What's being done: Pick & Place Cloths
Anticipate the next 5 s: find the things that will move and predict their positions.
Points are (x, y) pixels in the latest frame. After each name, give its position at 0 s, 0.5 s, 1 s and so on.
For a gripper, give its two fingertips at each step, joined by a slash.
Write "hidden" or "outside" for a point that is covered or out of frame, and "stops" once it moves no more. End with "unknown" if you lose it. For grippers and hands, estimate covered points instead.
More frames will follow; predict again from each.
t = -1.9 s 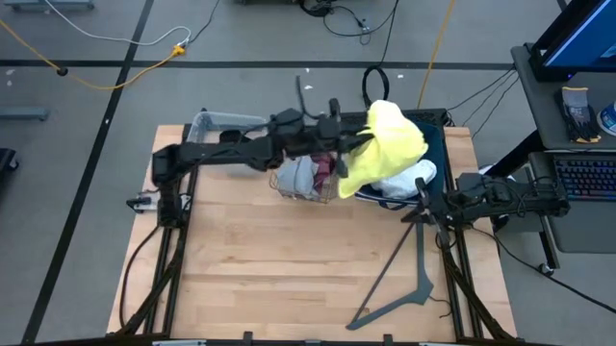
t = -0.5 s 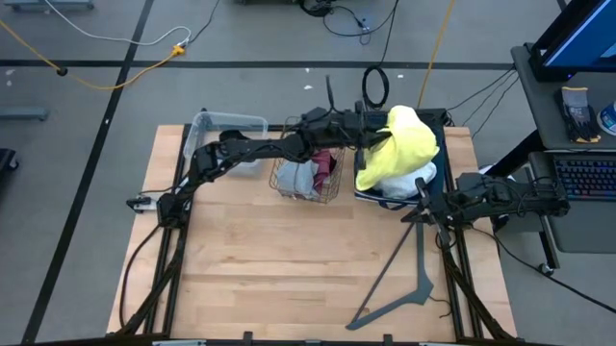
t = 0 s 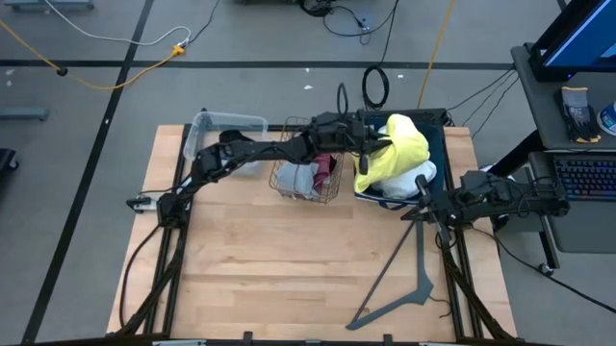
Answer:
yellow cloth: (395, 151) (394, 159) (394, 165) (395, 170) (395, 165) (396, 161) stops
robot's left gripper: (393, 139)/(393, 139) (391, 140)/(391, 145) (391, 129)/(393, 141) (363, 143)/(366, 155) (347, 144)/(350, 156) (316, 153)/(319, 166) (311, 180)/(312, 194) (310, 186)/(312, 200) (310, 190)/(311, 205) (306, 197)/(307, 211) (302, 201)/(303, 215)
robot's right gripper: (401, 218)/(401, 218) (401, 218)/(401, 218) (396, 197)/(396, 197) (386, 182)/(386, 182) (371, 174)/(371, 174) (382, 155)/(382, 155) (385, 147)/(385, 147) (392, 142)/(392, 142) (393, 140)/(393, 140) (397, 135)/(397, 135) (381, 169)/(381, 169)

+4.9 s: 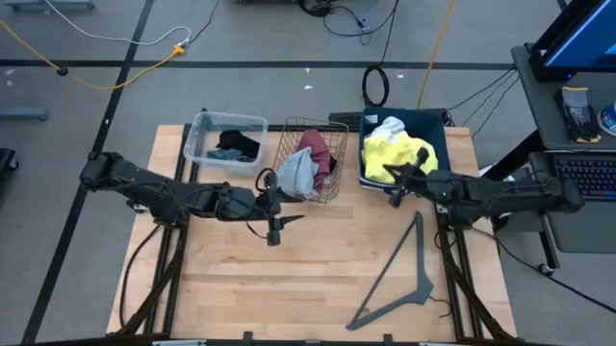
robot's left gripper: (304, 200)/(305, 214) (278, 193)/(280, 206) (265, 186)/(268, 198) (266, 180)/(269, 191) (254, 188)/(255, 199) (253, 189)/(253, 201) (244, 186)/(245, 197) (243, 194)/(243, 206) stops
robot's right gripper: (384, 164)/(384, 164) (378, 198)/(378, 198) (389, 202)/(389, 202) (400, 197)/(400, 197) (390, 212)/(390, 212) (387, 217)/(387, 217) stops

